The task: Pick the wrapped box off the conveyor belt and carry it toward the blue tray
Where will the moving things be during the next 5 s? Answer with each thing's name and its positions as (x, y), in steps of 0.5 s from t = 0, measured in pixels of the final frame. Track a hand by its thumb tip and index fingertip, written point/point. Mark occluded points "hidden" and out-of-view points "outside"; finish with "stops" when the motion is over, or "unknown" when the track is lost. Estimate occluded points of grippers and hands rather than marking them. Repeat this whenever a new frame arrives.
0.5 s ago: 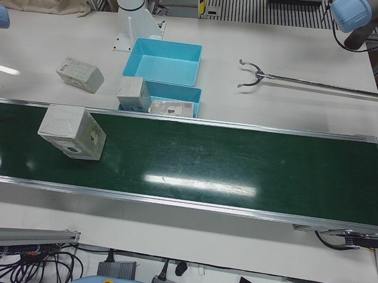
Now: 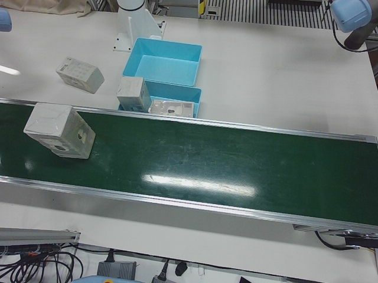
large wrapped white box: (60, 131) (51, 130) (43, 129) (33, 128) (20, 126) (14, 126) (9, 125) (4, 125) (3, 127) (1, 129) hidden
wrapped white carton: (134, 96) (134, 96) (134, 96) (136, 92) (145, 80) hidden hidden hidden hidden hidden hidden
wrapped white carton: (171, 111) (171, 111) (171, 111) (171, 111) (171, 111) (171, 111) (171, 111) (171, 111) (167, 114) (164, 116) (162, 116)
metal reacher tool with green handle: hidden hidden hidden (307, 88) (252, 83) (263, 88) (275, 92) (286, 95) (291, 92) (294, 91) (288, 98)

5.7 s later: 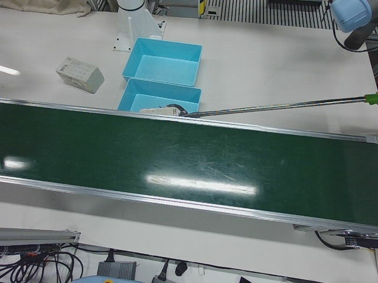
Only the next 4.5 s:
large wrapped white box: hidden hidden hidden (24, 54) (66, 57) (102, 64) (109, 81) (143, 98) (161, 104) (165, 104)
wrapped white carton: hidden hidden hidden (374, 109) hidden hidden (371, 173) (365, 170) (358, 168) (350, 166)
wrapped white carton: (160, 115) (234, 120) (309, 126) (368, 129) (370, 121) (372, 116) (372, 116) (372, 116) (373, 121) (374, 130)
metal reacher tool with green handle: (281, 107) (298, 100) (316, 94) (331, 88) (333, 85) (333, 82) (329, 83) (326, 84) stops
white five-fingered robot hand: outside outside outside outside outside (91, 30)/(99, 74) (110, 37)/(105, 92) (117, 32)/(112, 91) outside outside
human hand: outside outside outside outside outside outside outside (370, 95)/(362, 93) (367, 102)/(359, 102) (362, 114)/(355, 118)

